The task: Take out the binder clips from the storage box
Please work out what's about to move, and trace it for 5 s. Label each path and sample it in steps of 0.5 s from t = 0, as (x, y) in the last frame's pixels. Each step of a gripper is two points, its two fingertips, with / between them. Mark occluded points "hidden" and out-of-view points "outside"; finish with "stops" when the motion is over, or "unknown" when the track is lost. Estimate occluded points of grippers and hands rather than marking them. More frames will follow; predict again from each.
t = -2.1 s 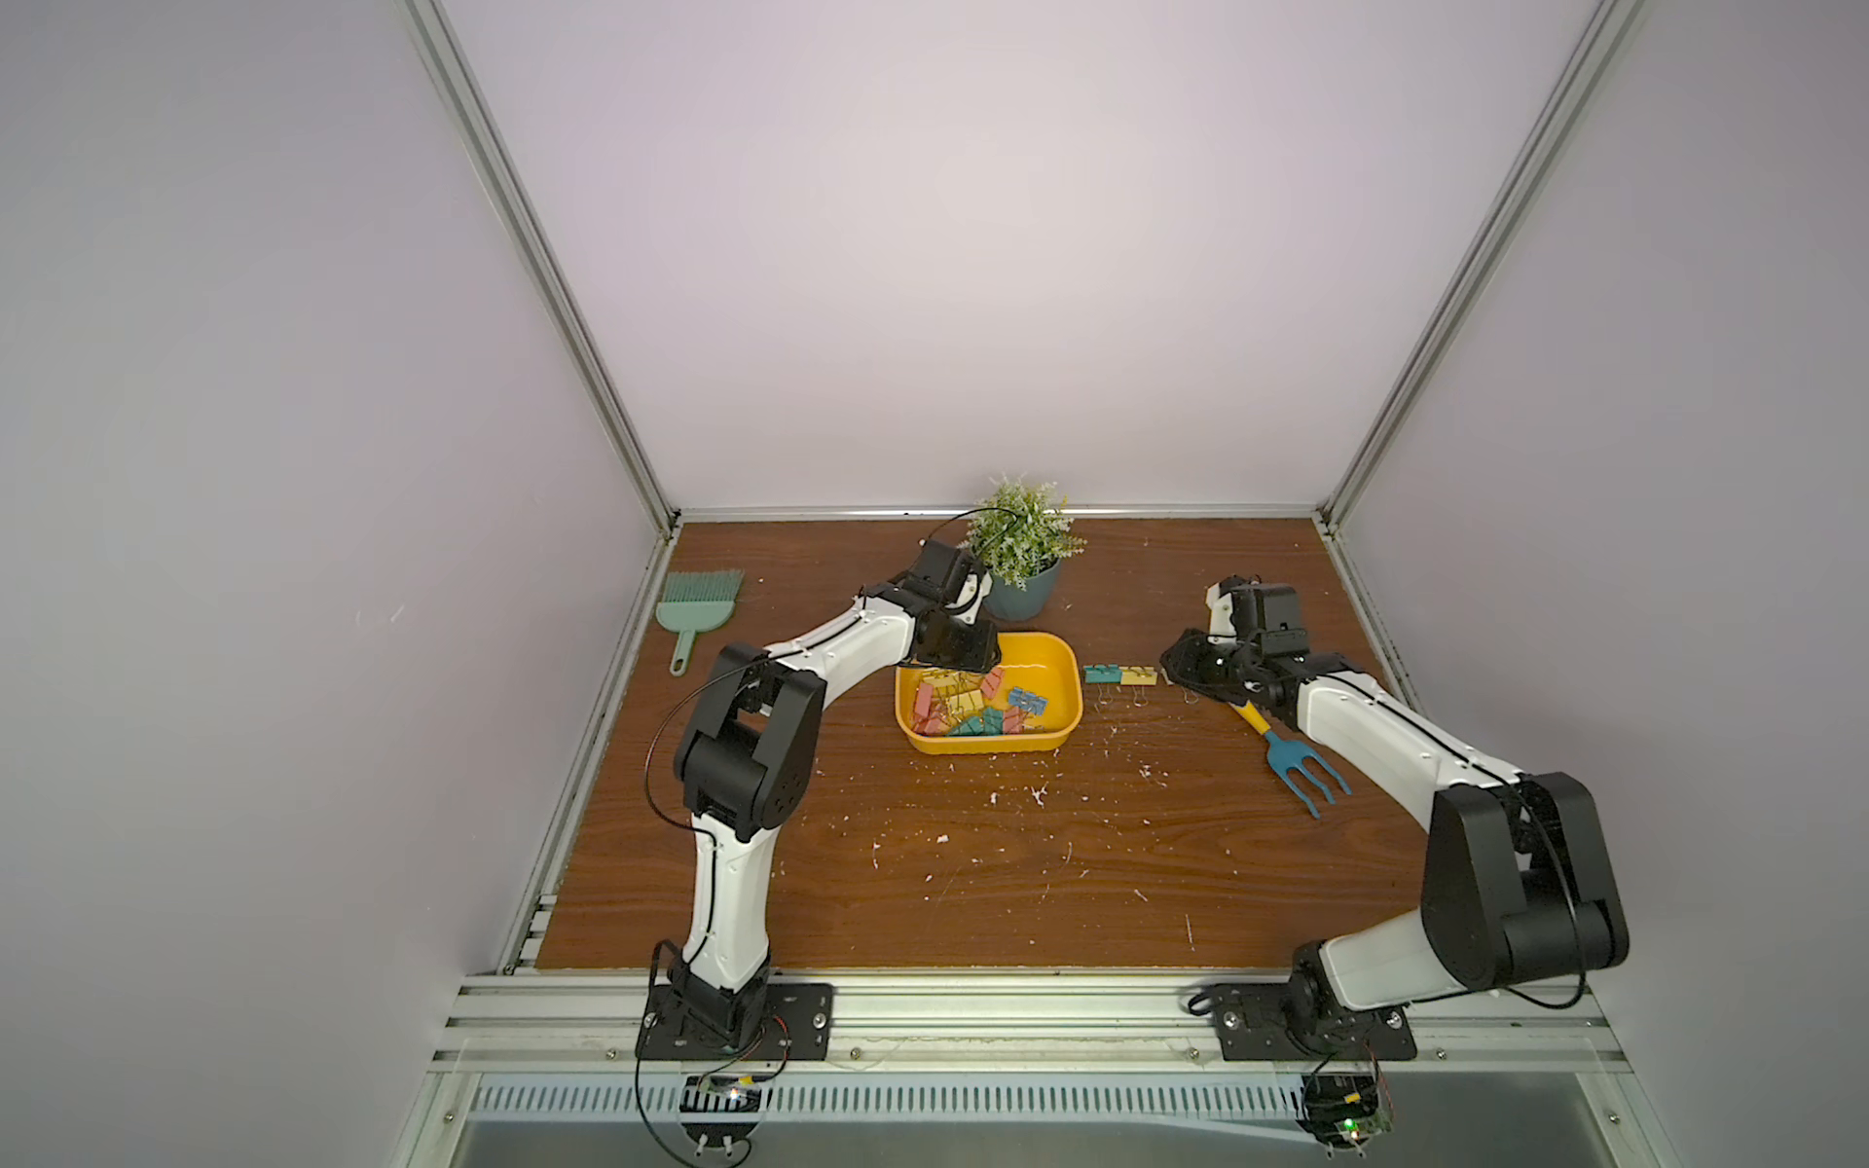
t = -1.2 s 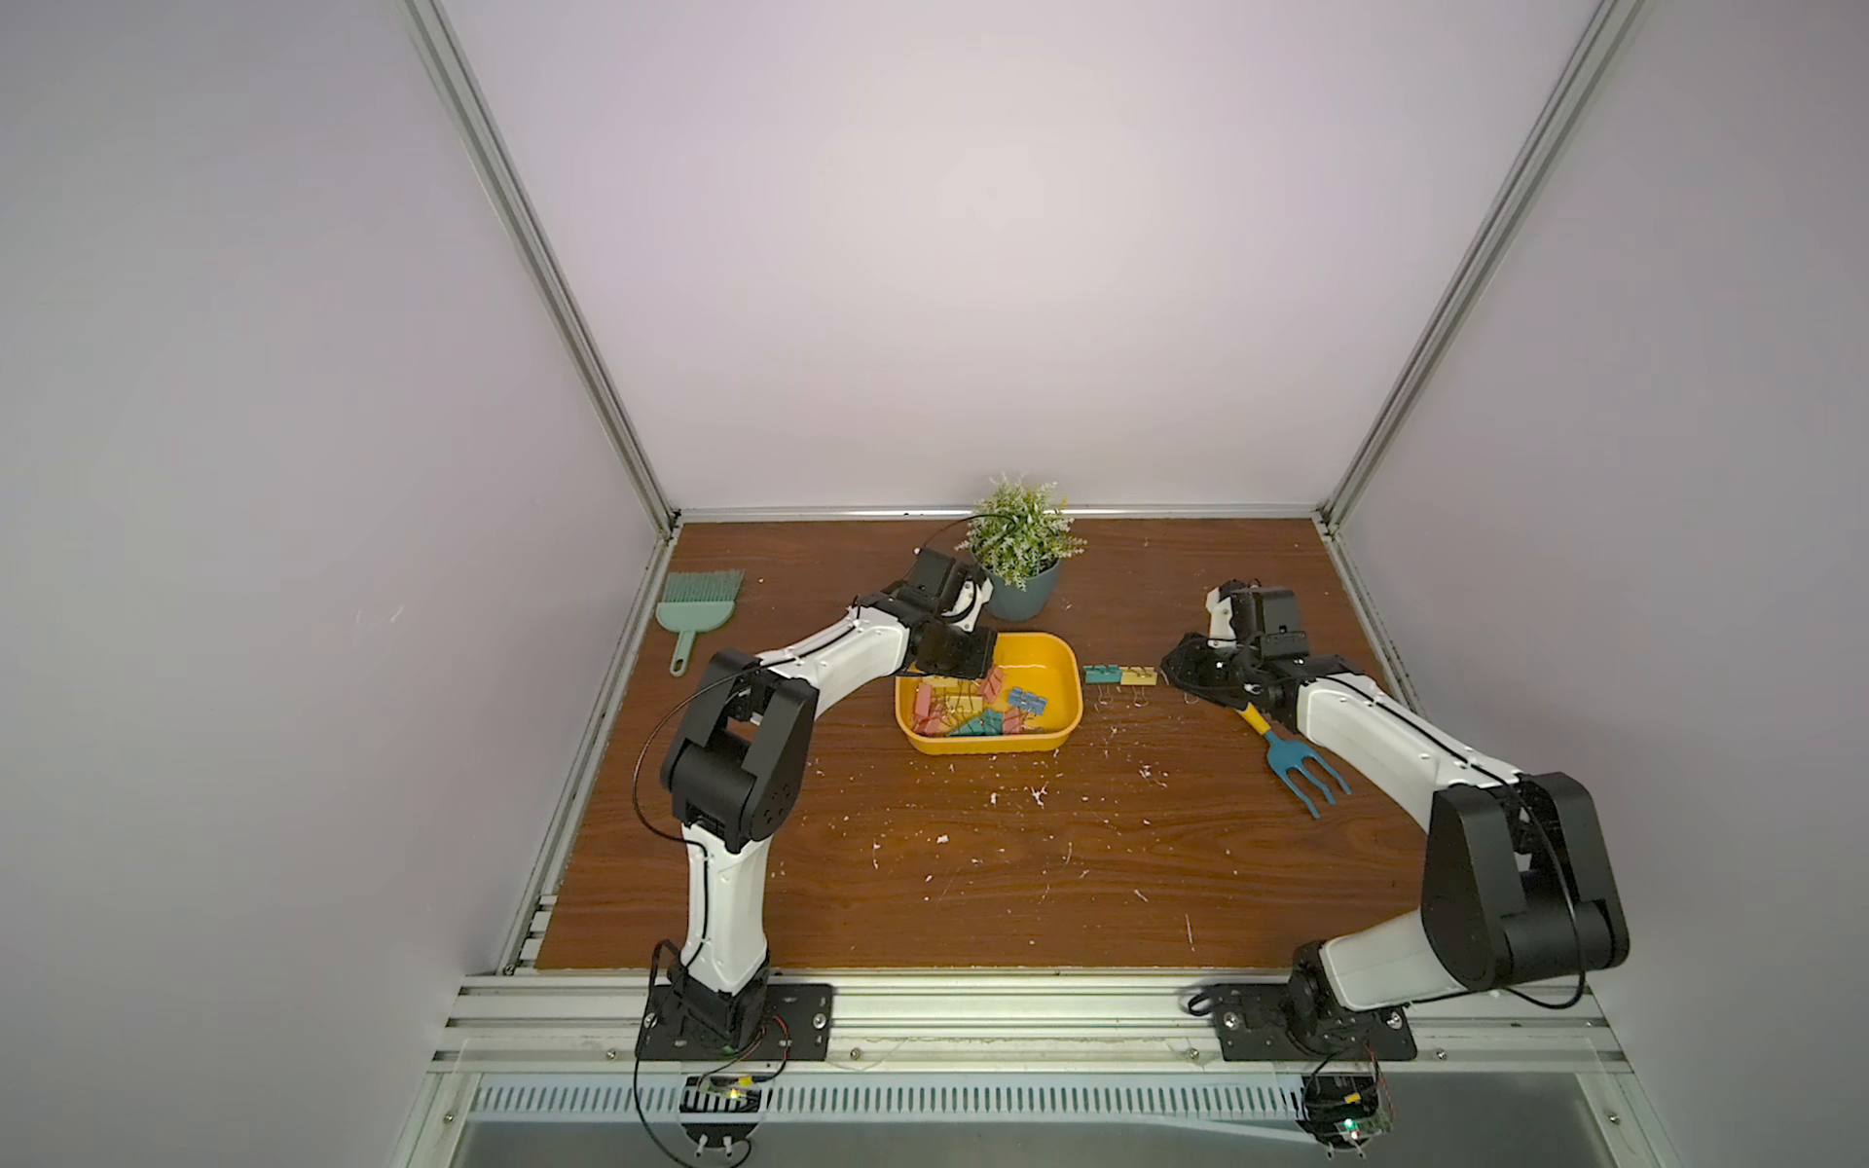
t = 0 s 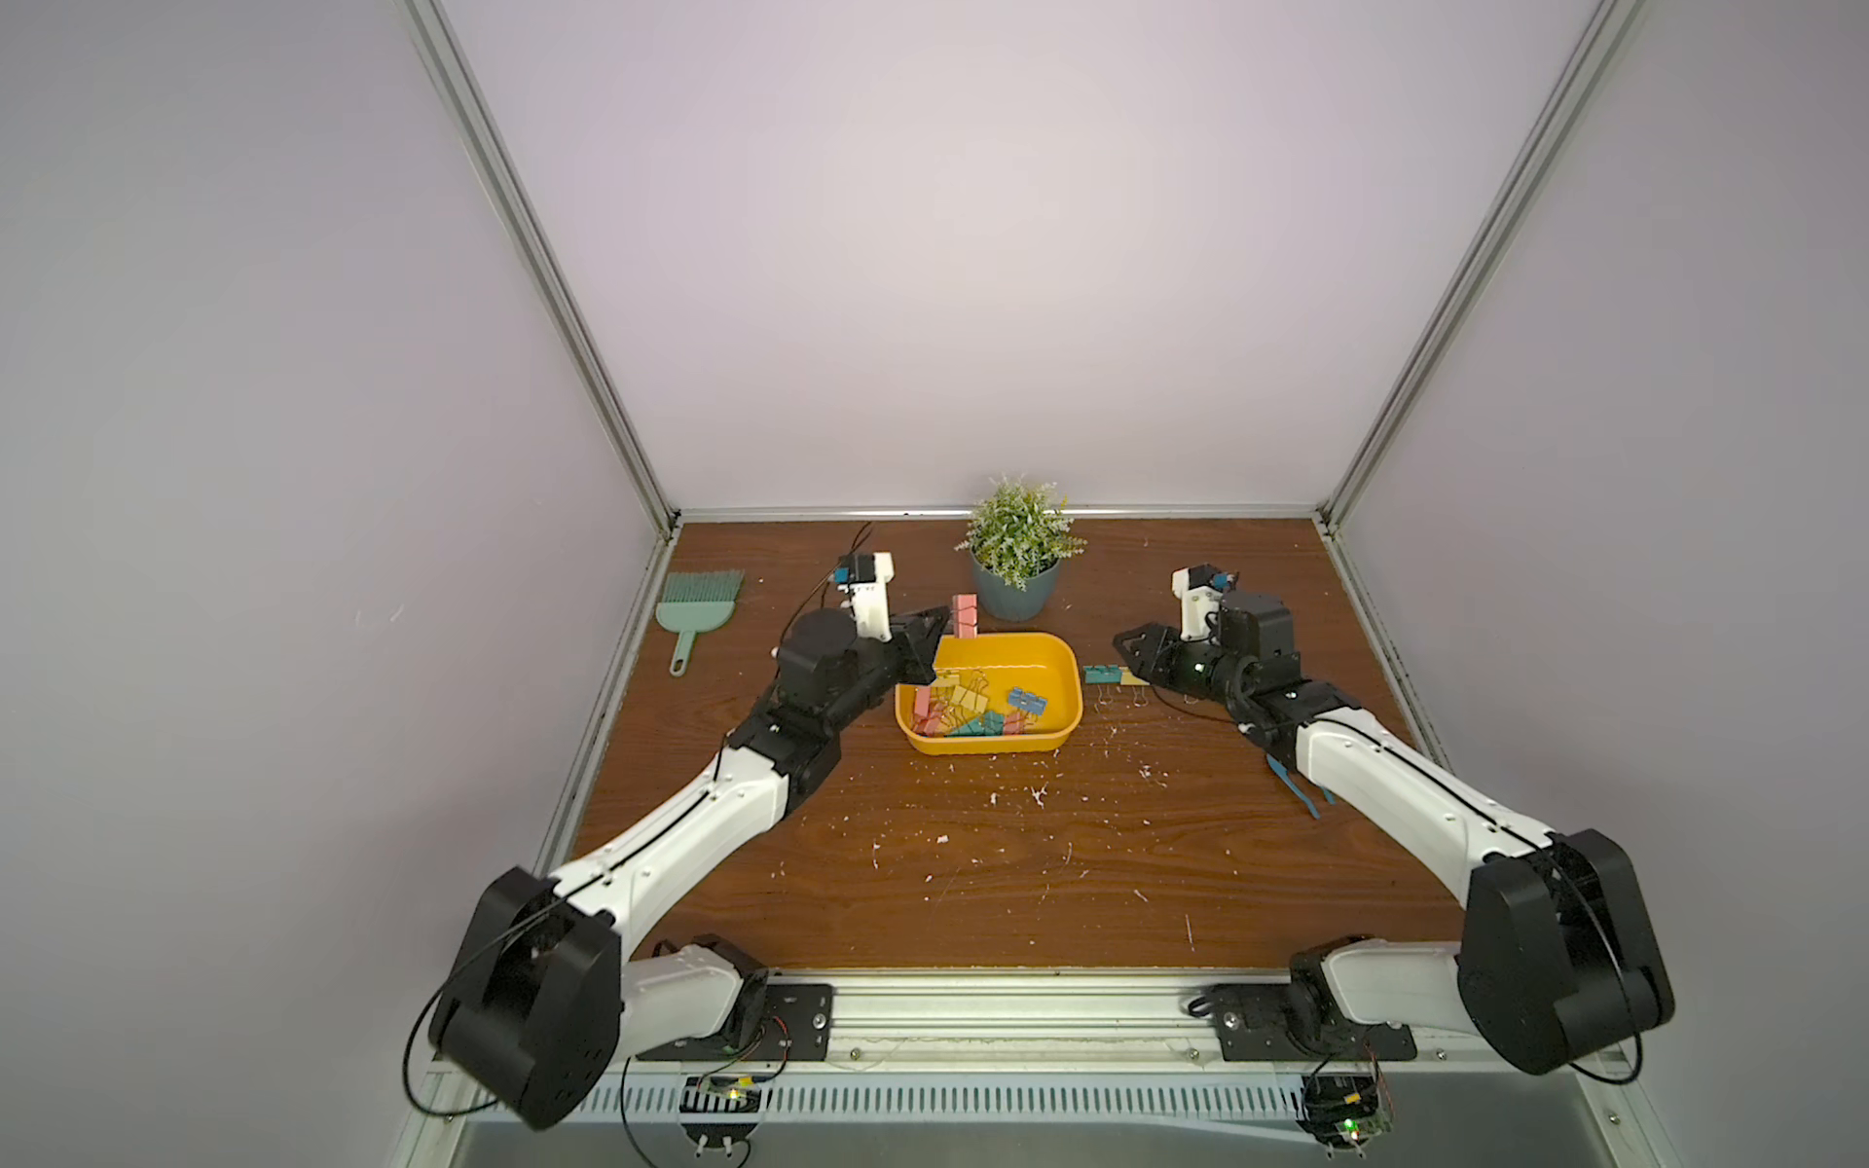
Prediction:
pink binder clip: (964, 613) (847, 664) (805, 707) (796, 721) (797, 721) (797, 721) hidden hidden hidden hidden hidden
robot's left gripper: (944, 610)/(946, 610) (799, 678)/(800, 677) (783, 708)/(783, 707) (769, 726)/(769, 724) (776, 738)/(778, 700) (757, 715)/(777, 672) (946, 629)/(980, 624) (994, 689)/(1019, 683) (1004, 699)/(1026, 687) (1013, 698)/(1032, 687) (1019, 705)/(1033, 696)
robot's right gripper: (1113, 638)/(1129, 644) (1021, 662)/(1041, 663) (958, 670)/(981, 667) (953, 675)/(976, 672) (958, 677)/(982, 674) (999, 660)/(1057, 654) (1045, 661)/(1096, 668) (1060, 672)/(1111, 684) stops

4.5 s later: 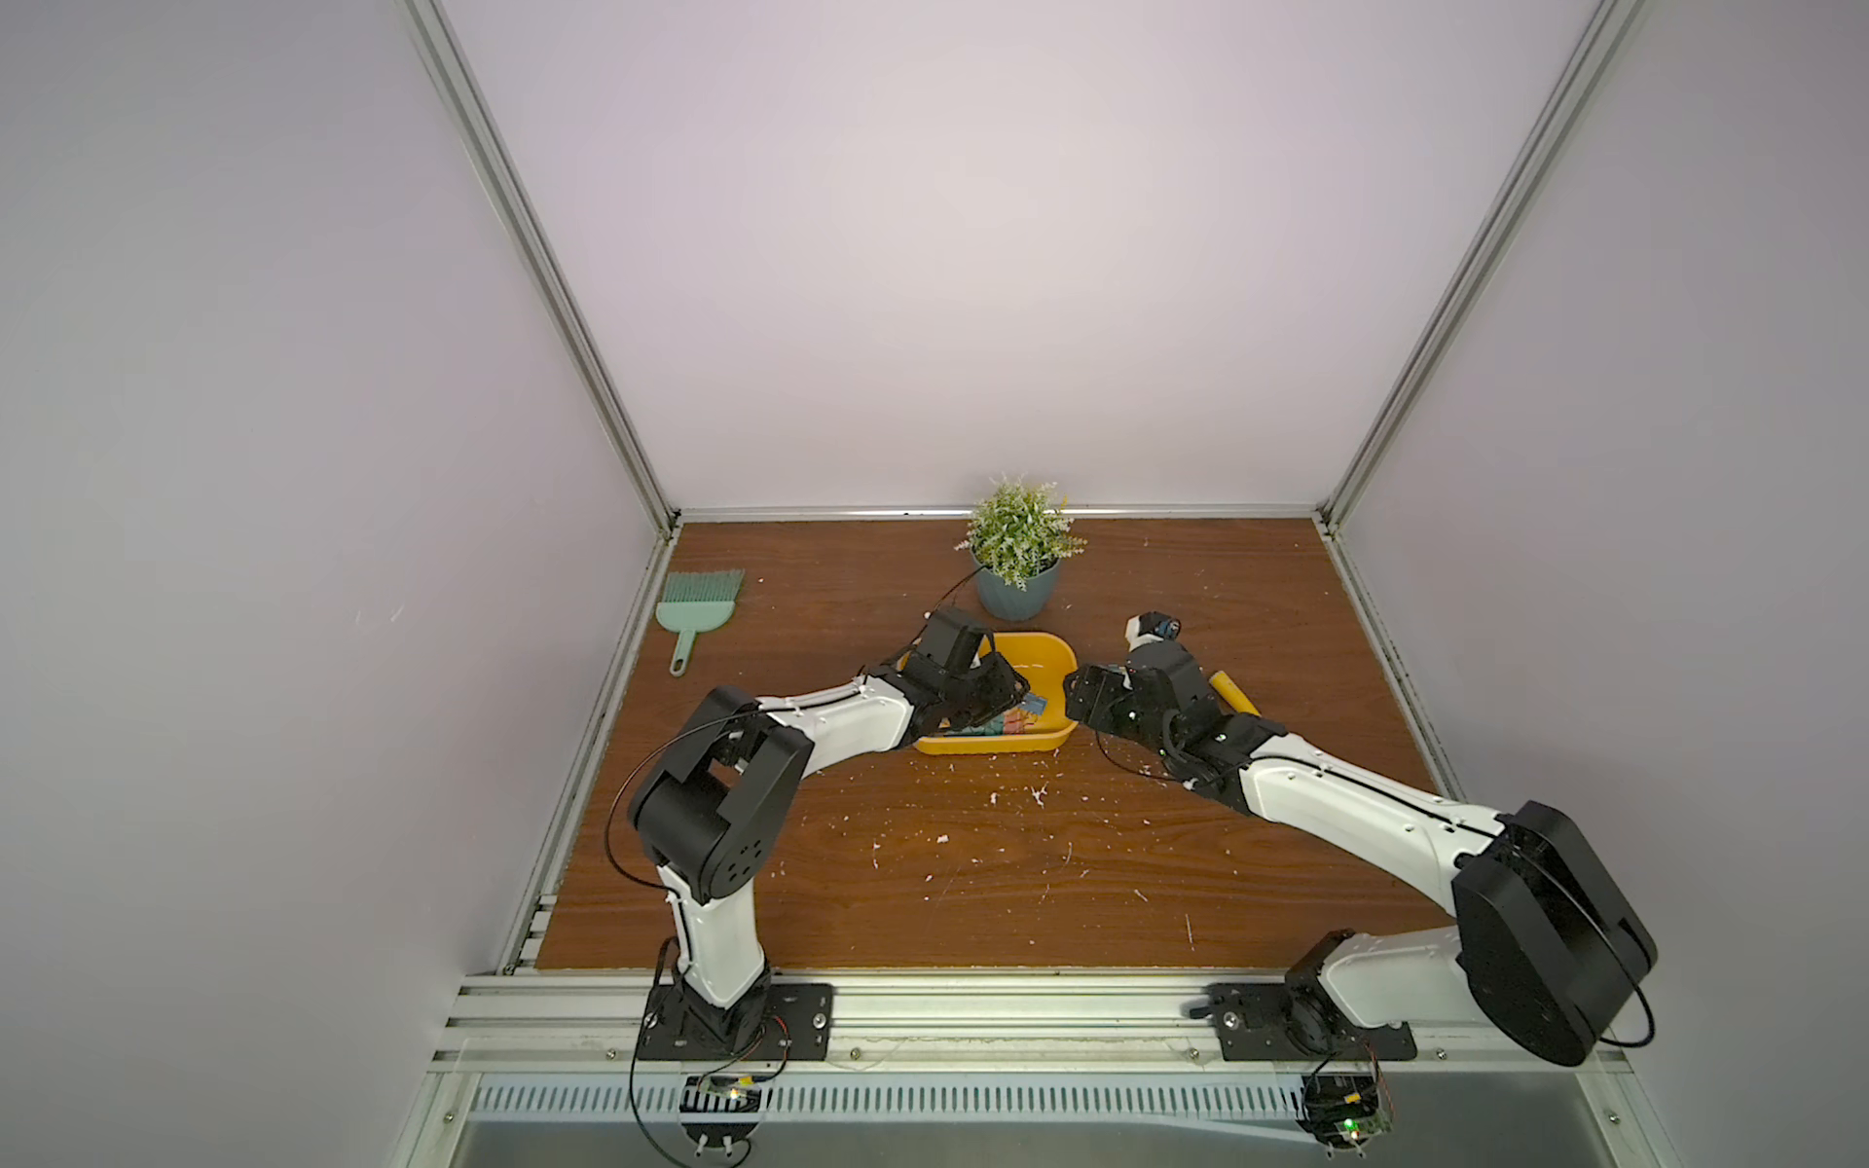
blue binder clip: (1028, 701) (1032, 700) (1037, 699) (1045, 683) (1015, 653) (948, 630) (856, 683) (846, 712) stops
robot's left gripper: (1013, 698)/(1031, 687) (1018, 705)/(1032, 697) (1029, 703)/(1034, 699) (1036, 684)/(1038, 684) (1040, 661)/(1041, 660) (952, 636)/(953, 635) (849, 692)/(849, 691) (835, 717)/(835, 716) (831, 726)/(831, 724) (827, 723)/(827, 721) (820, 728)/(826, 702)
robot's right gripper: (1063, 680)/(1114, 695) (1064, 682)/(1115, 697) (1065, 683)/(1117, 698) (1066, 683)/(1117, 699) (1066, 682)/(1118, 697) (1047, 663)/(1094, 675) (987, 663)/(1036, 668) (970, 667)/(1019, 670) stops

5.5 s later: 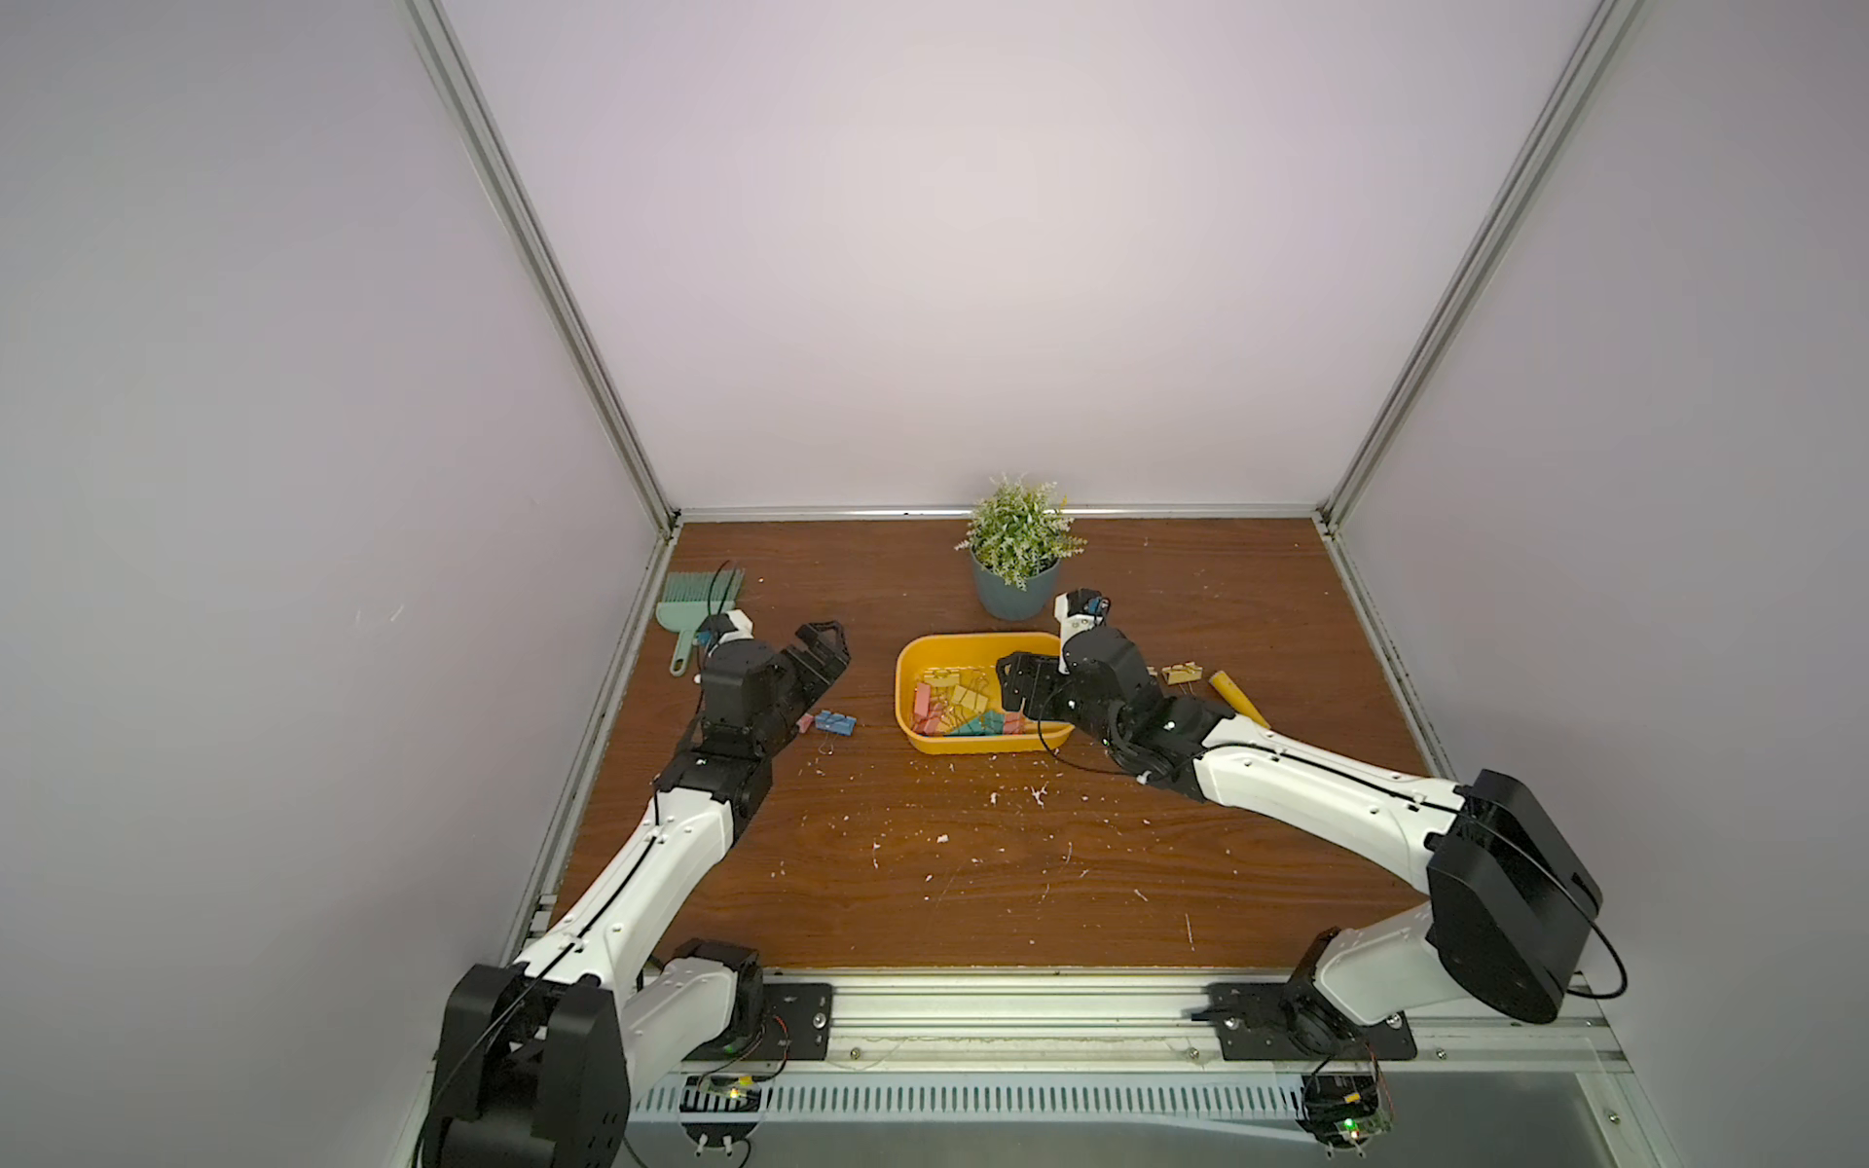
pink binder clip: (1013, 721) (1013, 721) (1013, 721) (1013, 721) (1013, 721) hidden hidden (1028, 721) hidden hidden (864, 656)
robot's left gripper: (795, 672)/(837, 626) (848, 635)/(891, 618) (998, 665)/(1037, 671) (1020, 710)/(1055, 722) (1023, 703)/(1054, 713) (1024, 716)/(1045, 723) (1028, 707)/(1038, 710) (1028, 693)/(1031, 694) (1017, 659)/(1019, 659) (955, 635)/(957, 635) (833, 666)/(834, 665)
robot's right gripper: (996, 665)/(1051, 669) (1006, 656)/(1063, 661) (1065, 673)/(1119, 688) (1093, 668)/(1146, 690) (1097, 671)/(1150, 694) (1097, 671)/(1150, 694) (1097, 671)/(1150, 695) (1097, 671)/(1149, 695) (1093, 668)/(1145, 691) (1076, 662)/(1123, 679) (1041, 662)/(1088, 674)

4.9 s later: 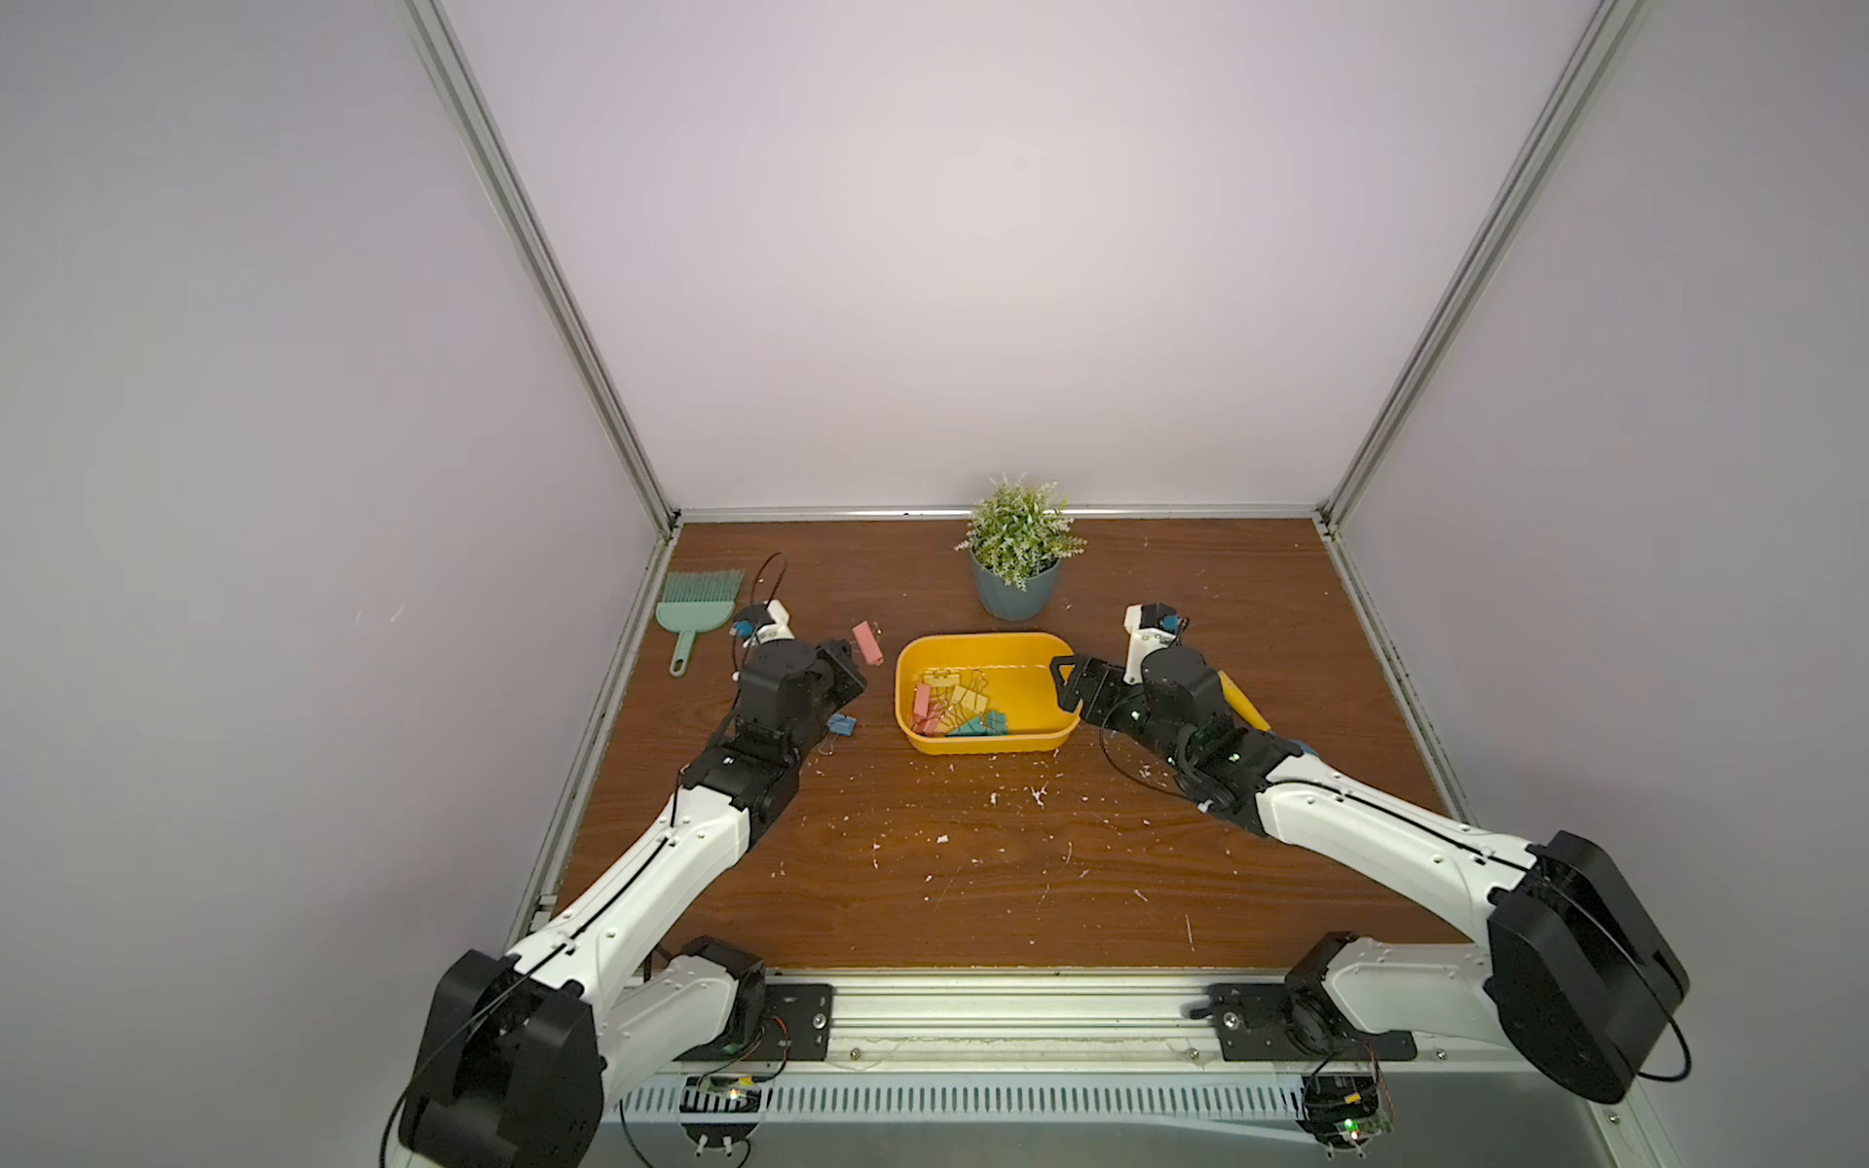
pink binder clip: (867, 642) (857, 701) (864, 712) (864, 710) (873, 712) (870, 727) (872, 729) (871, 735) (865, 749) stops
robot's left gripper: (849, 646)/(850, 645) (832, 709)/(833, 708) (845, 723)/(846, 722) (846, 719)/(847, 717) (855, 721)/(856, 719) (848, 745)/(854, 731) (861, 749)/(868, 735) (834, 725)/(855, 703) (865, 729)/(886, 713) (835, 708)/(861, 692) (838, 744)/(857, 733)
robot's right gripper: (1050, 663)/(1096, 676) (1005, 667)/(1053, 674) (1004, 670)/(1051, 677) (1005, 672)/(1054, 680) (1005, 678)/(1054, 686) (1006, 678)/(1056, 687) (1006, 679)/(1056, 689) (1006, 682)/(1057, 691) (1008, 681)/(1059, 690) (1007, 681)/(1059, 690) (981, 685)/(1027, 687)

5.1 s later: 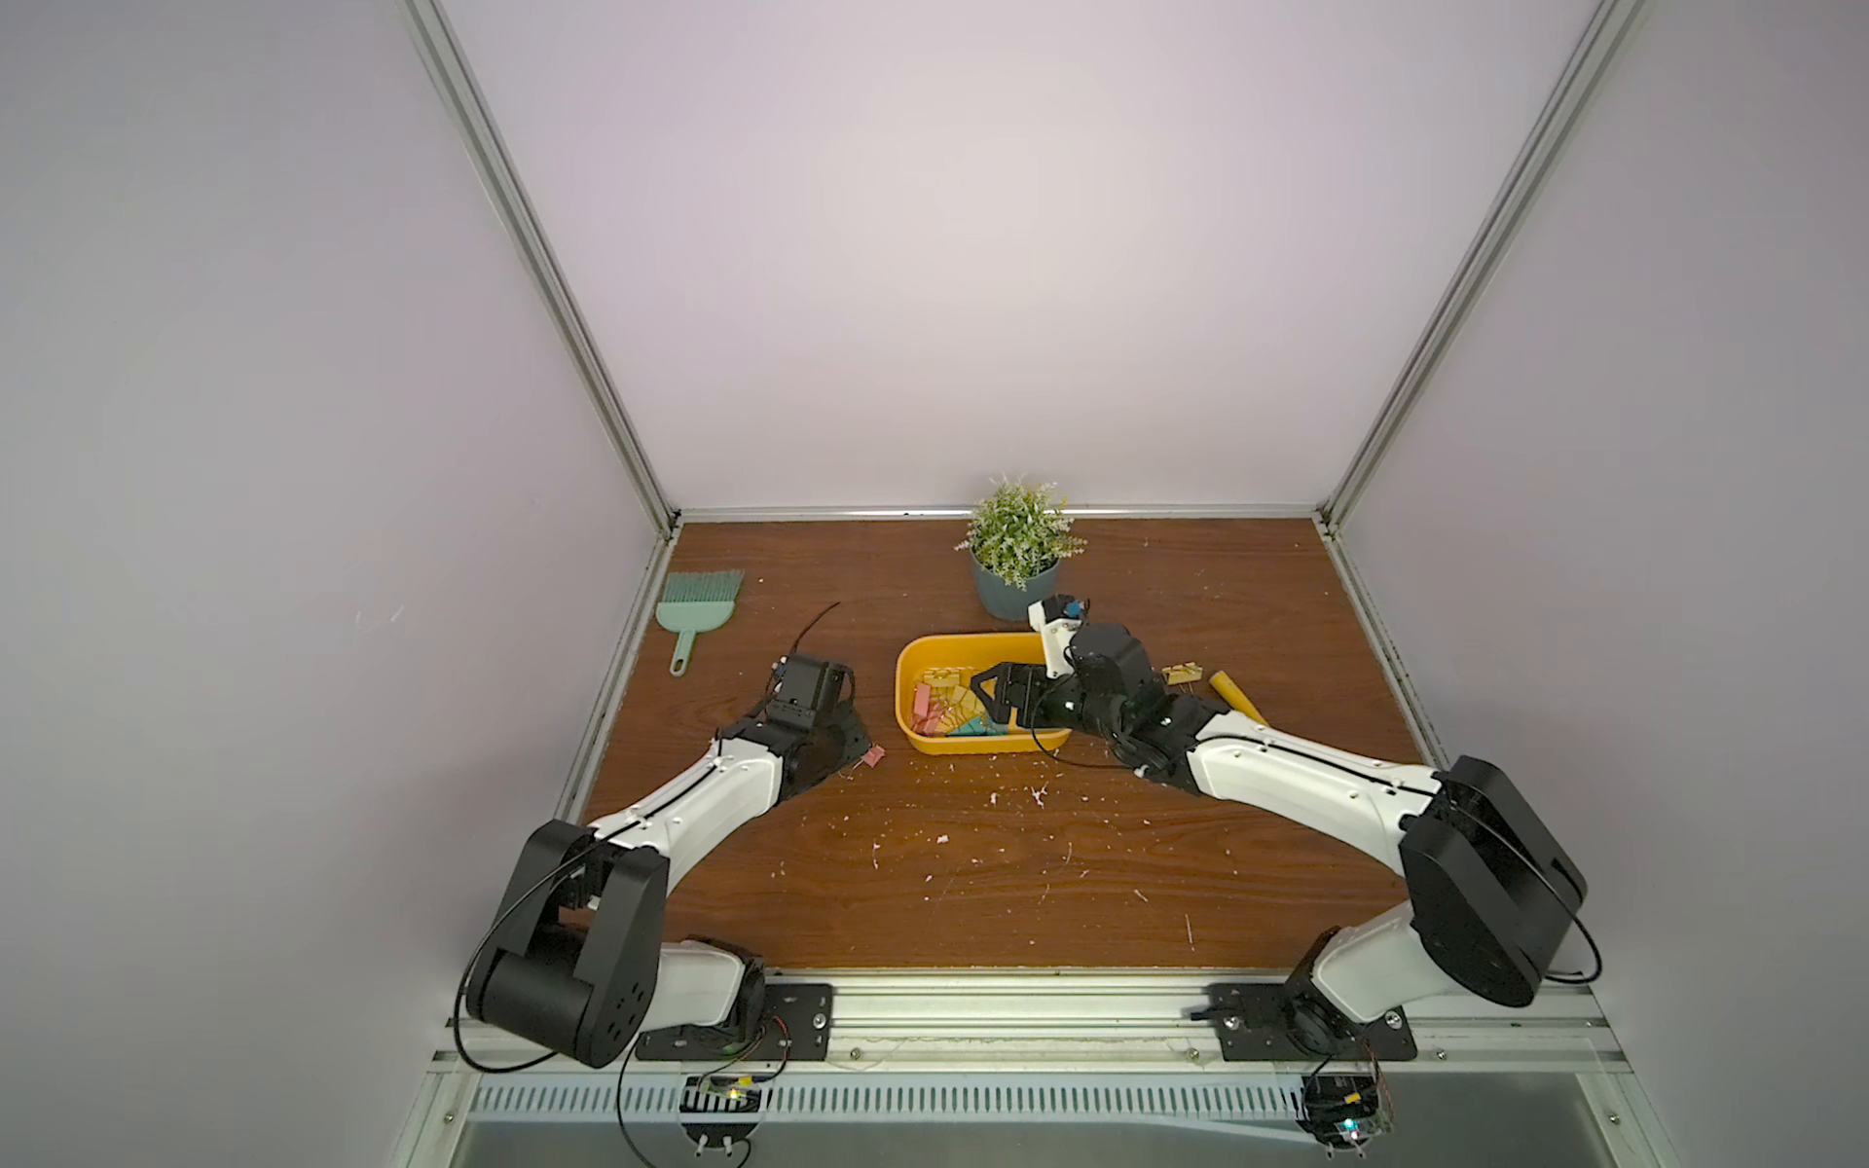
robot's left gripper: (839, 745)/(857, 734) (845, 754)/(850, 750) (858, 738)/(859, 736) (858, 739)/(860, 730) (825, 730)/(838, 700) (883, 672)/(905, 659) (848, 690)/(871, 675) stops
robot's right gripper: (970, 683)/(1015, 683) (953, 698)/(999, 695) (955, 696)/(1002, 694) (951, 688)/(999, 686) (958, 687)/(1005, 685) (949, 681)/(973, 679) (911, 675)/(929, 674) (895, 680)/(912, 679) (907, 681)/(921, 680) (914, 686)/(919, 685) (930, 689)/(931, 689)

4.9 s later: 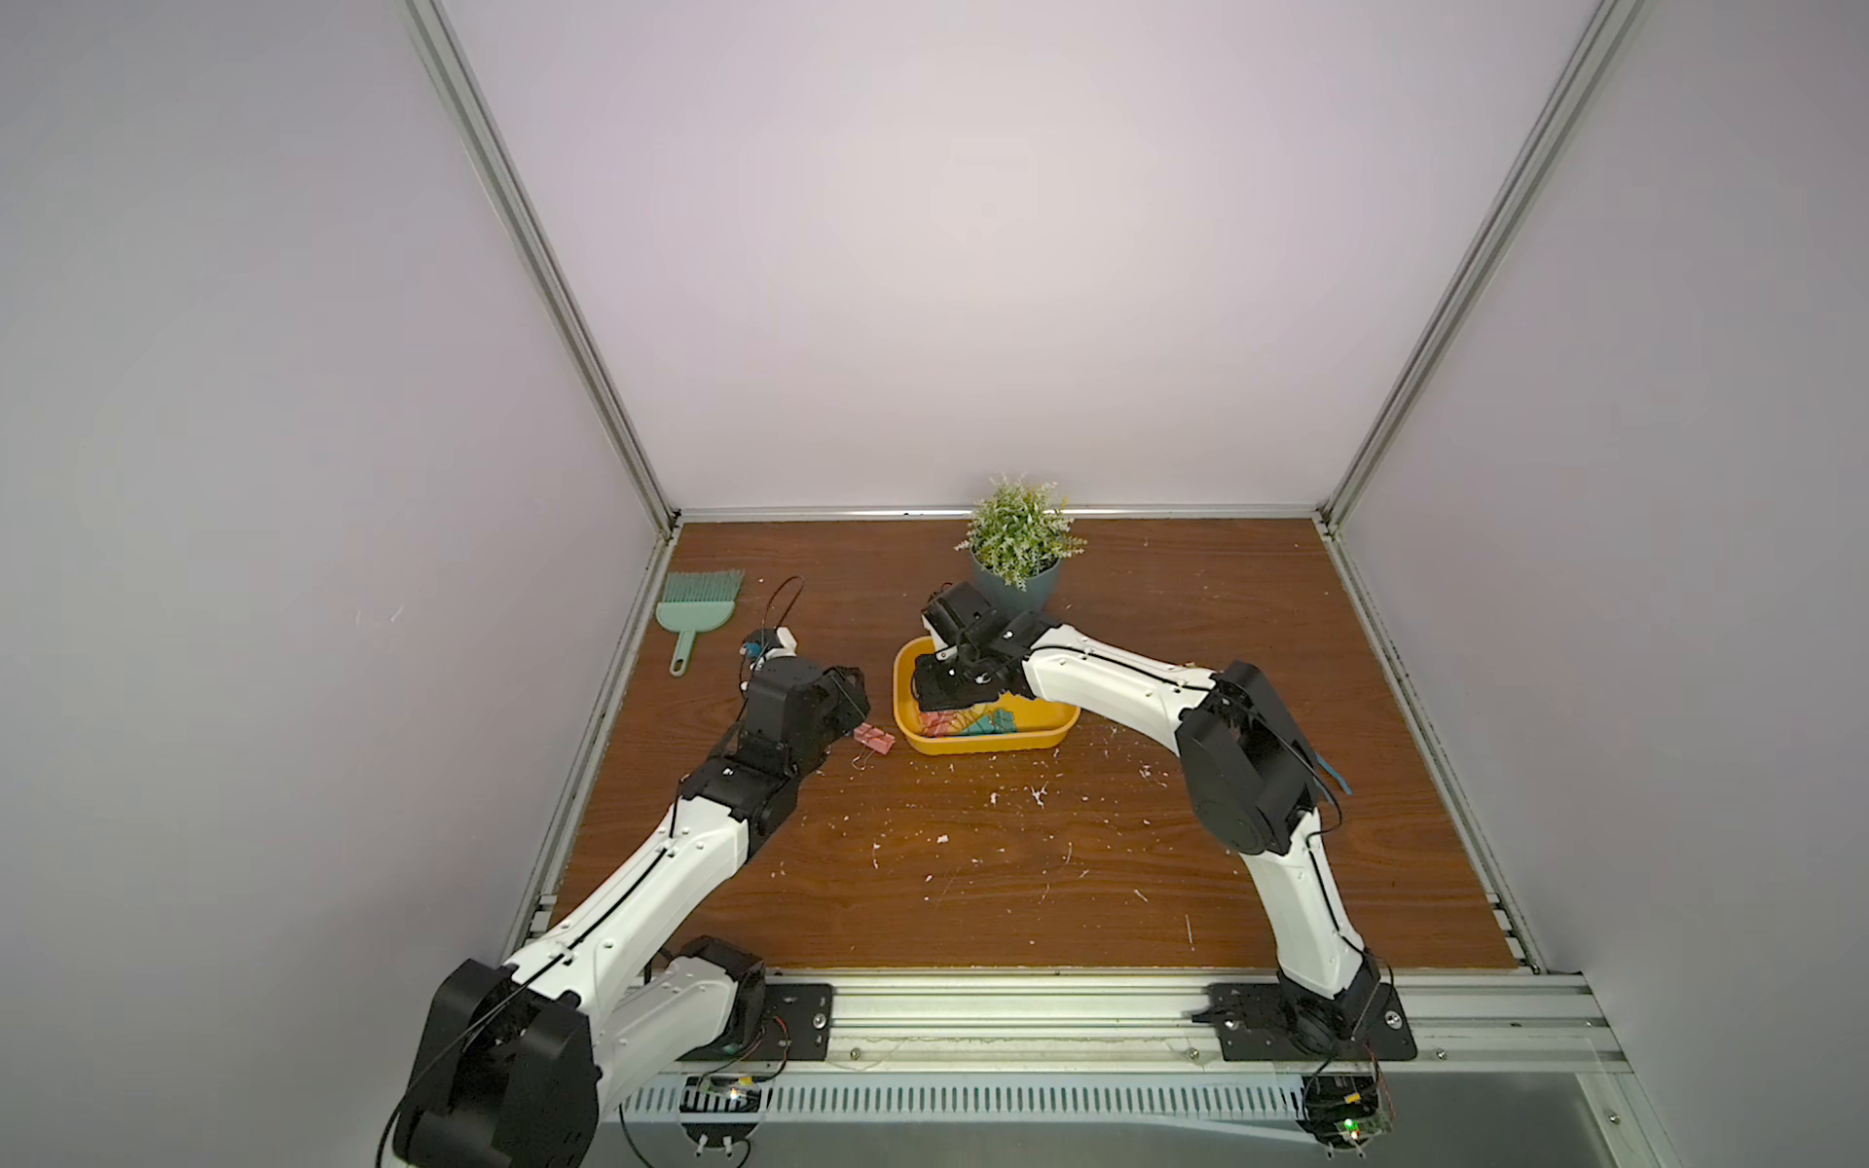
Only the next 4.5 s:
pink binder clip: (926, 704) (949, 683) (1050, 689) hidden (1118, 745) (1111, 735) (1107, 730) hidden hidden (1107, 727)
robot's left gripper: (834, 689)/(858, 672) (849, 682)/(885, 661) (895, 673)/(950, 656) (921, 667)/(981, 655) (917, 668)/(977, 655) (914, 668)/(975, 655) (913, 668)/(974, 654) (913, 671)/(974, 657) (911, 672)/(972, 658) (892, 668)/(952, 651)
robot's right gripper: (925, 690)/(925, 690) (948, 667)/(948, 667) (1081, 662)/(1081, 662) (1149, 711)/(1150, 711) (1141, 738)/(1141, 738) (1126, 728)/(1126, 729) (1107, 725)/(1112, 737) (1089, 716)/(1098, 732) (1101, 711)/(1113, 730) (1040, 664)/(1056, 674)

